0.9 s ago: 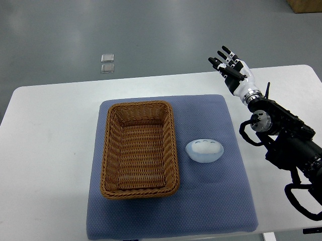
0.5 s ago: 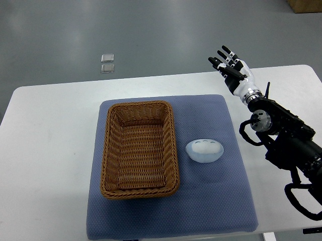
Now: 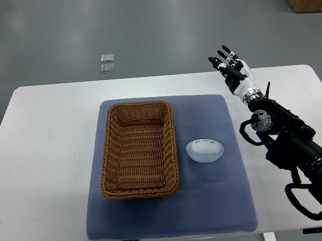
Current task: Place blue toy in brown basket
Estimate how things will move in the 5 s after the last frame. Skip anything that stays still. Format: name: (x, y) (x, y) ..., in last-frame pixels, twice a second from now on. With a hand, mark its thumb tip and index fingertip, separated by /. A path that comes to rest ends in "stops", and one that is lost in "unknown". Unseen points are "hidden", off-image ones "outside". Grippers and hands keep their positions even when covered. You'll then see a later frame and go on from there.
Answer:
blue plush toy: (205, 151) (205, 151) (205, 151) (205, 151) (205, 151) (205, 151) (205, 151) (204, 151) (205, 153) (206, 144) (197, 121)
black and white robot hand: (209, 59)/(223, 46) (208, 56)/(222, 43) (214, 55)/(224, 29) (217, 82)/(212, 49) (216, 128)/(194, 97) (218, 141)/(193, 113) (219, 153)/(193, 130) (213, 159)/(190, 140) (207, 159)/(190, 146) (203, 145)/(192, 135) (195, 122)/(185, 112)

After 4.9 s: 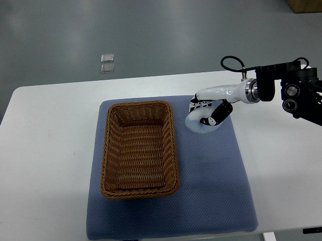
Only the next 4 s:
blue plush toy: (203, 120) (175, 127) (148, 133) (129, 142) (127, 157) (127, 164) stops
black and white robot hand: (201, 121)/(190, 110) (173, 128)/(163, 116) (146, 135)/(136, 122) (132, 143)/(117, 126) (133, 134)/(114, 105) (141, 89)/(135, 57) (174, 54)/(183, 29) (199, 50)/(212, 33) (209, 56)/(222, 42)

